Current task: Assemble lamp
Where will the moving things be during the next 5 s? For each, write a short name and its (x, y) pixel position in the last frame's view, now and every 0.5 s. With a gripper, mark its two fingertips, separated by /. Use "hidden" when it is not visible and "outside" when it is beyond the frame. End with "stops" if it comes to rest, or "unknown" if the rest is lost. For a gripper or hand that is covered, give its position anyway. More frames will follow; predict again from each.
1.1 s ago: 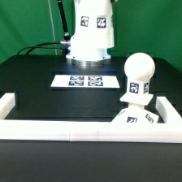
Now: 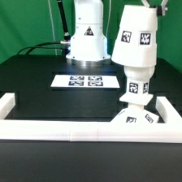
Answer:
white lamp shade: (136, 38) (136, 50) (137, 64) (135, 73) (130, 74) (124, 75) (123, 78) stops
white lamp base: (135, 113) (133, 112) (133, 112) (131, 112) (126, 112) (121, 112) stops
gripper: (153, 13)/(156, 13) (155, 28)/(158, 28) (154, 42)/(157, 42) (157, 56)/(159, 56) (147, 55)/(169, 55) (140, 55)/(177, 55) (131, 29)/(167, 27) (133, 21)/(169, 19) (137, 27)/(171, 26) (140, 31)/(173, 31) (140, 32)/(173, 31)

